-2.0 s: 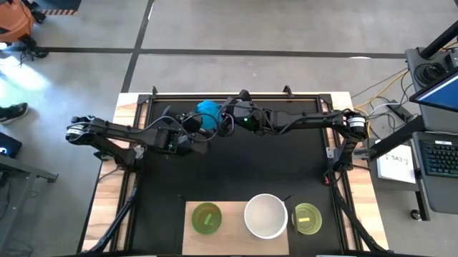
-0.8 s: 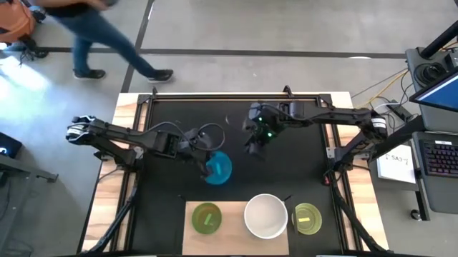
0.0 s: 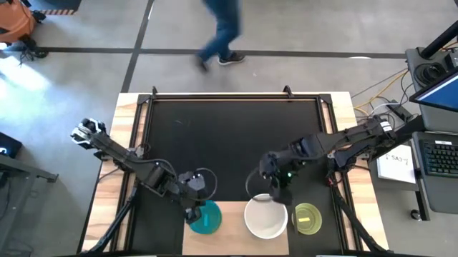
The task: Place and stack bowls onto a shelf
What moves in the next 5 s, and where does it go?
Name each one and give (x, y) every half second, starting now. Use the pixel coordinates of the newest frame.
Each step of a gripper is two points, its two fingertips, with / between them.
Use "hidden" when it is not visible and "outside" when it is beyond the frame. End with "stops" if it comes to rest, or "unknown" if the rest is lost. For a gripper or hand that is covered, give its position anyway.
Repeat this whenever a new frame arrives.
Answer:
translucent blue bowl: (205, 217) (205, 218) (205, 217) (206, 226) stops
translucent yellow-green bowl: (307, 218) (307, 218) (307, 218) (307, 218) (307, 218) (307, 218) (307, 218) (307, 218) (307, 218) (308, 217) (306, 194)
left gripper: (191, 222)/(195, 220) (192, 223)/(196, 222) (193, 224)/(198, 223) (195, 231)/(199, 229) (195, 231)/(199, 230) (194, 230)/(199, 229) (195, 231)/(200, 230) (194, 231)/(199, 230) (194, 231)/(199, 230) (193, 229)/(203, 228) (197, 224)/(209, 220)
right gripper: (273, 201)/(290, 204) (285, 216)/(301, 219) (288, 219)/(305, 221) (290, 218)/(306, 221) (293, 217)/(310, 222) (297, 220)/(312, 229) (301, 214)/(310, 228) (304, 210)/(313, 224) (306, 213)/(318, 222) (309, 218)/(315, 222) (308, 200)/(313, 204)

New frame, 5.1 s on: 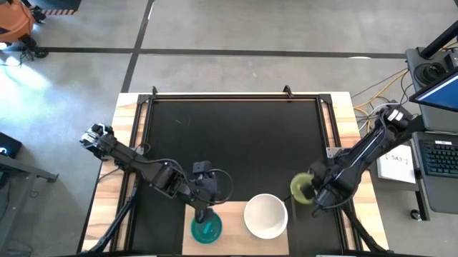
translucent yellow-green bowl: (306, 188) (282, 156) (259, 138) (237, 136) (234, 145) (232, 157) (227, 177) (215, 197) (203, 230) stops
left gripper: (198, 223)/(210, 218) (204, 201)/(217, 192) (227, 164)/(222, 155) (228, 142)/(221, 134) (230, 151)/(225, 139) (227, 161)/(226, 150) (216, 185)/(219, 182) (201, 204)/(206, 203) (188, 234)/(193, 233) (192, 238)/(197, 236) (192, 239)/(198, 236)
right gripper: (308, 196)/(312, 199) (289, 165)/(291, 169) (268, 148)/(266, 152) (245, 145)/(243, 148) (243, 150)/(241, 154) (242, 157)/(238, 164) (241, 175)/(240, 189) (247, 196)/(261, 204) (277, 202)/(293, 207) (287, 207)/(304, 215) (283, 203)/(297, 220)

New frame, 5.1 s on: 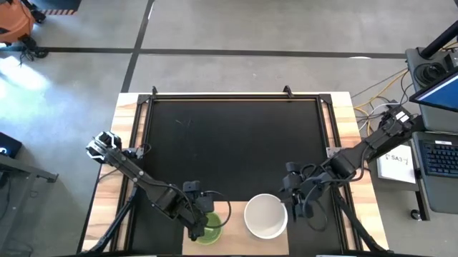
left gripper: (192, 239)/(198, 236) (185, 234)/(198, 225) (180, 224)/(195, 216) (175, 215)/(191, 206) (172, 210)/(190, 202) (172, 210)/(190, 201) (173, 210)/(190, 201) (177, 208)/(193, 198) (185, 198)/(197, 183) (192, 172)/(197, 154) (188, 145)/(189, 133)
right gripper: (282, 202)/(295, 221) (276, 191)/(281, 202) (278, 174)/(282, 184) (279, 157)/(282, 167) (282, 148)/(284, 157) (286, 142)/(288, 151) (289, 137)/(291, 145) (291, 131)/(291, 138) (292, 128)/(291, 134) stops

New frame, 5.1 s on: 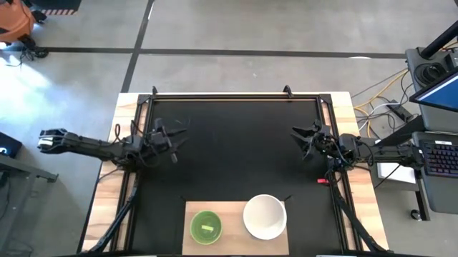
left gripper: (188, 139)/(188, 128) (180, 131)/(177, 121) (173, 126)/(169, 116) stops

